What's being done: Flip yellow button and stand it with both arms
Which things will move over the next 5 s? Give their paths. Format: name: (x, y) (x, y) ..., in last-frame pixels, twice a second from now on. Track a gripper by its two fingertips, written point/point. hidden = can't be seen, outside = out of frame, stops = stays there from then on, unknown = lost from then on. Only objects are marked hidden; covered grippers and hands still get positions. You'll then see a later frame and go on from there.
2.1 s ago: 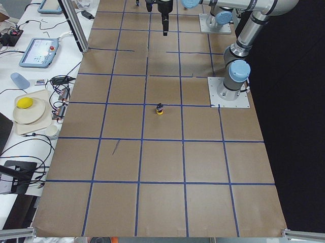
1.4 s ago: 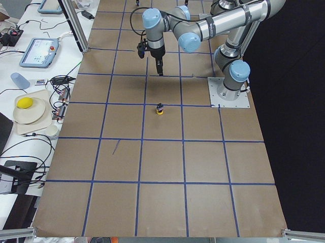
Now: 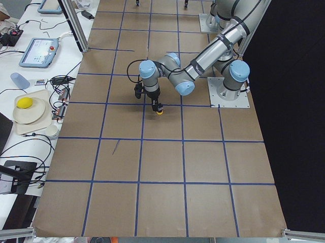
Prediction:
yellow button with black body: (159, 109) (158, 108) (157, 107) (156, 106) hidden (155, 37) hidden hidden hidden hidden hidden
robot's left gripper: (157, 111)/(157, 99) (161, 113)/(160, 102) (161, 112)/(160, 105) (158, 102)/(158, 98) (157, 73)/(157, 68) (159, 42)/(158, 37) (162, 14)/(161, 10) outside outside stops
robot's right gripper: (168, 0)/outside (168, 0)/outside (168, 1)/outside (167, 1)/outside (165, 0)/outside outside outside outside outside outside outside

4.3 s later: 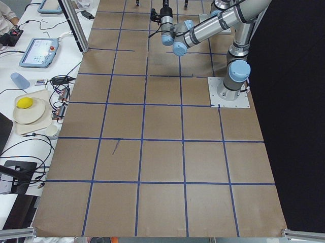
robot's left gripper: outside outside outside outside outside (157, 7)/outside (154, 13)/outside (158, 31)/(159, 19) (157, 35)/(157, 24) (156, 37)/(156, 26) (155, 38)/(156, 27)
robot's right gripper: outside outside outside outside outside outside outside outside outside outside (162, 1)/outside

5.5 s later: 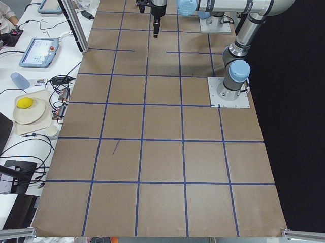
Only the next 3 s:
robot's right gripper: (162, 1)/outside outside outside outside outside outside outside

